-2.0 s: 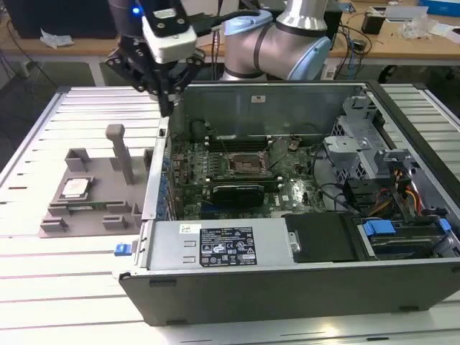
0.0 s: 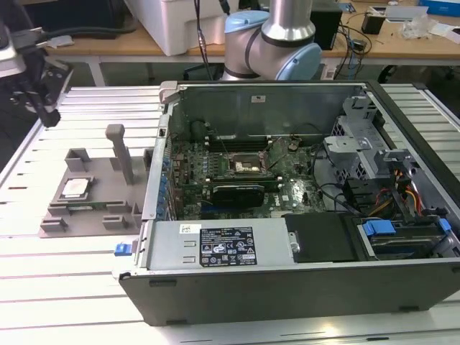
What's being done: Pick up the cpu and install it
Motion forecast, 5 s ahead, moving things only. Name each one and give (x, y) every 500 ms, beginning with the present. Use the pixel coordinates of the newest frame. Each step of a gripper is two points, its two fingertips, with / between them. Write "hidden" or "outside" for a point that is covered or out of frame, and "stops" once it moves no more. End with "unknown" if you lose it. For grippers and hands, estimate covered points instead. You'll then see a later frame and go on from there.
gripper: (52, 123)/(52, 123) (33, 125)/(33, 125) (27, 125)/(18, 125) (37, 124)/(4, 123) (43, 127)/(10, 127) (50, 135)/(18, 136) (59, 140)/(28, 141) (67, 142)/(36, 143) (70, 147)/(40, 148) (74, 155)/(45, 155) (76, 160)/(48, 161)

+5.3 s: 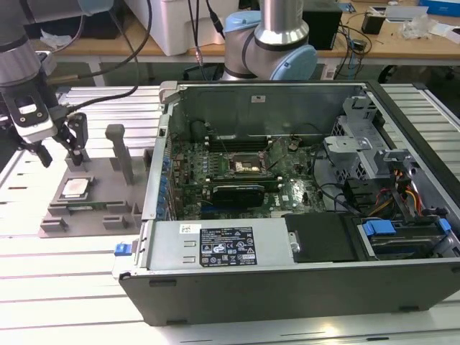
square silver CPU chip: (75, 187) (75, 187) (75, 187) (75, 187) (75, 187) (75, 187) (75, 187) (75, 187) (74, 185) (68, 176) (63, 166)
gripper: (78, 163)/(50, 164) (80, 168)/(53, 169) (82, 172)/(55, 173) (82, 177)/(56, 178) (85, 182)/(59, 184) (87, 186)/(61, 188) (88, 187)/(62, 189) (87, 188)/(64, 190) (86, 186)/(63, 188) (80, 175)/(56, 176) (76, 164)/(51, 166)

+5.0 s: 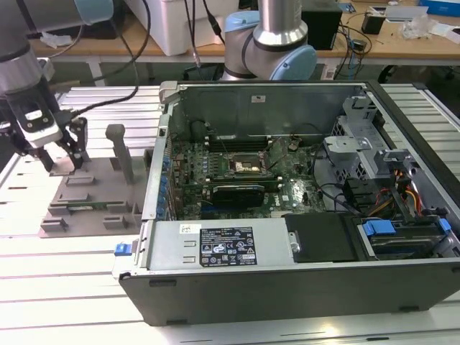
square silver CPU chip: (63, 166) (57, 153) (53, 142) (54, 134) (55, 126) (56, 118) (64, 114) (82, 114) (101, 114) (120, 114) (138, 114)
gripper: (76, 164)/(51, 166) (71, 153)/(45, 155) (64, 138)/(36, 139) (57, 124)/(28, 125) (52, 114)/(22, 115) (58, 113)/(29, 115) (80, 113)/(51, 115) (101, 114)/(72, 115) (116, 114)/(88, 115) (137, 114)/(109, 115) (154, 114)/(126, 115)

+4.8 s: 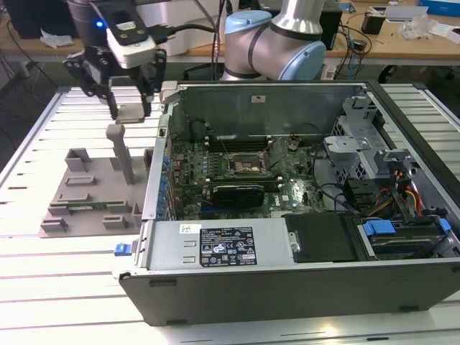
square silver CPU chip: (131, 114) (149, 114) (168, 115) (187, 119) (211, 124) (232, 129) (244, 133) (250, 134) stops
gripper: (147, 114)/(119, 115) (163, 114)/(135, 115) (182, 115)/(155, 116) (204, 120)/(178, 121) (224, 125)/(200, 127) (247, 131)/(224, 132) (256, 133)/(233, 134) (260, 134)/(238, 135) stops

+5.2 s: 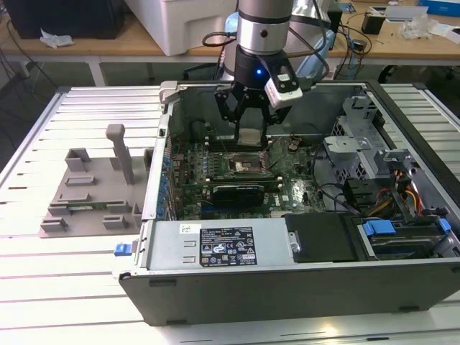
gripper: (260, 138)/(238, 136) (260, 141)/(238, 137) (259, 142)/(238, 137) (258, 143)/(238, 136) (258, 144)/(238, 135) (256, 145)/(238, 135) (255, 145)/(239, 135) (254, 146)/(239, 134) (253, 146)/(239, 133) stops

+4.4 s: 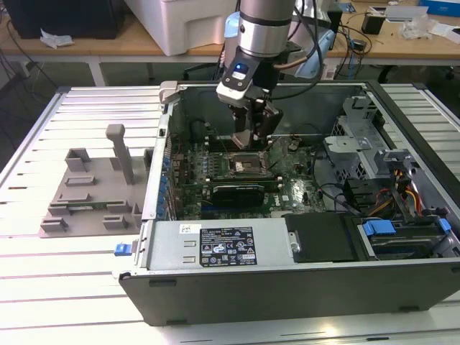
square silver CPU chip: (244, 139) (244, 139) (244, 142) (244, 147) (245, 150) (245, 154) (246, 157) (246, 161) stops
gripper: (252, 146)/(240, 133) (250, 147)/(240, 133) (250, 149)/(242, 136) (249, 155)/(243, 141) (247, 160)/(244, 145) (248, 162)/(246, 148) (248, 165)/(245, 151) (248, 167)/(245, 153) stops

